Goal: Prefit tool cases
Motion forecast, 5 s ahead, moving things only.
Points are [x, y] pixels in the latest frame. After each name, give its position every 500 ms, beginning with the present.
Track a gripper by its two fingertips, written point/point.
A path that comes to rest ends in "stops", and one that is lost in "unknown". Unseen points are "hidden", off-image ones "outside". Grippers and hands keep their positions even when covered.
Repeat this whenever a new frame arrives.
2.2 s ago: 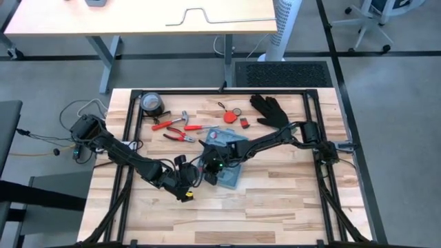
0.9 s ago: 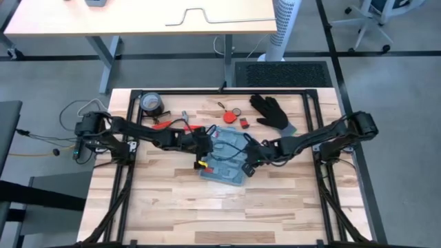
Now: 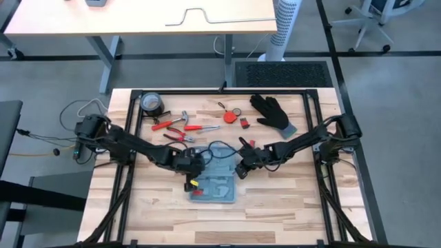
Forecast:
red screwdriver bit holder: [252, 145] [252, 145] hidden hidden hidden hidden hidden hidden hidden hidden [249, 167]
right gripper: [244, 157]/[240, 138] [251, 152]/[256, 132] [252, 148]/[254, 136] [250, 148]/[252, 138] [250, 148]/[251, 139] [249, 147]/[251, 140] [249, 147]/[251, 141] [249, 150]/[250, 145] [247, 159]/[248, 153] [248, 166]/[249, 160] [247, 170]/[248, 165]

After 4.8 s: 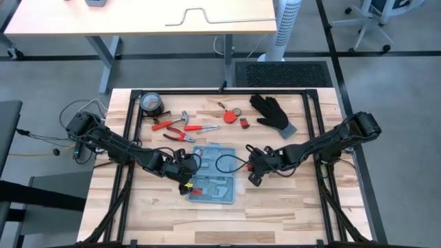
blue plastic tool case: [212, 174] [217, 170] [221, 166] [225, 163] [225, 163] [225, 163] [225, 163] [226, 166] [227, 167] stops
red screwdriver bit holder: [251, 167] [246, 168] [242, 170] [237, 171] [228, 172] [224, 179] [223, 177] [224, 181] [225, 184] stops
red screwdriver bit holder: [196, 192] hidden hidden hidden [207, 178] [207, 178] [207, 178] [209, 182] [211, 183] hidden hidden
left gripper: [194, 174]/[194, 171] [199, 173]/[199, 171] [204, 173]/[204, 170] [205, 174]/[205, 171] [191, 177]/[190, 173] [188, 179]/[187, 176] [187, 180]/[186, 176] [187, 180]/[185, 176] [206, 181]/[205, 179] [213, 183]/[212, 180] [216, 183]/[215, 181]
right gripper: [249, 169]/[250, 164] [244, 171]/[246, 166] [240, 173]/[242, 167] [235, 174]/[237, 168] [227, 174]/[228, 169] [223, 182]/[224, 177] [222, 180]/[223, 174] [223, 184]/[224, 179] [224, 186]/[225, 181] stops

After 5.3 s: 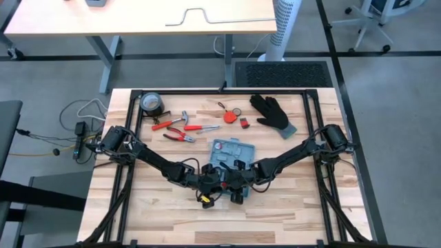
right gripper: [225, 188]/[226, 183] [226, 189]/[227, 184] [230, 190]/[229, 177] [234, 187]/[232, 169] [236, 185]/[237, 181] [231, 187]/[233, 184] [231, 187]/[232, 183] [230, 186]/[231, 183] [229, 185]/[230, 182] stops

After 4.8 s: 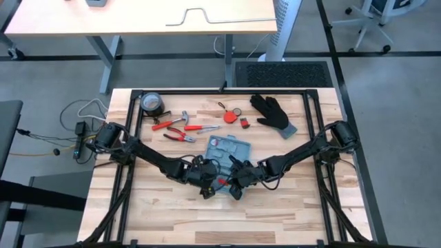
right gripper: [227, 183]/[227, 180] [226, 183]/[227, 180] [229, 187]/[230, 184] [232, 191]/[233, 187] [232, 191]/[233, 187] [231, 190]/[232, 187] [228, 189]/[229, 186] [222, 190]/[223, 187] stops

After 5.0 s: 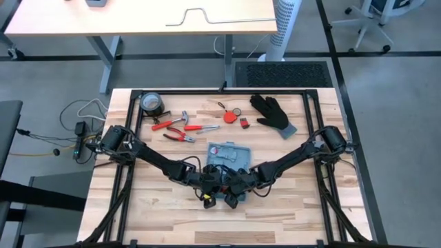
left gripper: [220, 187]/[220, 185] [218, 187]/[218, 185] [217, 188]/[217, 186] [216, 189]/[216, 187] [216, 190]/[216, 187] [216, 188]/[216, 186] [216, 188]/[216, 185] [219, 187]/[219, 184] [223, 186]/[223, 183] [221, 185]/[221, 182] [209, 170]/[196, 143]
right gripper: [223, 190]/[224, 187] [225, 188]/[225, 185] [224, 189]/[223, 176] [223, 190]/[220, 166] [223, 191]/[219, 159] [223, 190]/[221, 159] [224, 188]/[224, 177] [224, 189]/[225, 185] [225, 187]/[226, 184] [225, 184]/[226, 180] [234, 157]/[252, 126]

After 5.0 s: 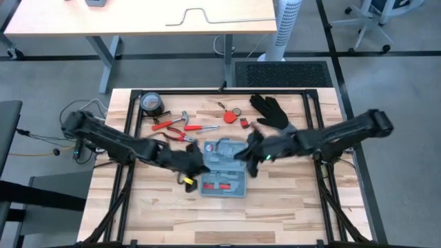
left gripper: [209, 170]/[196, 143] [201, 150]/[177, 130] [199, 137]/[170, 121] [202, 130]/[182, 118] [201, 136]/[183, 122] [203, 132]/[184, 121] [200, 129]/[185, 118] [194, 125]/[184, 115] [189, 122]/[184, 112] [189, 119]/[180, 109] [189, 118]/[179, 109]
right gripper: [234, 157]/[252, 126] [252, 146]/[257, 123] [254, 137]/[255, 116] [234, 135]/[243, 104] [234, 147]/[243, 118] [244, 162]/[258, 137] [249, 160]/[262, 139] [249, 146]/[260, 129] [249, 133]/[258, 120] [252, 129]/[257, 114] [247, 129]/[252, 112]

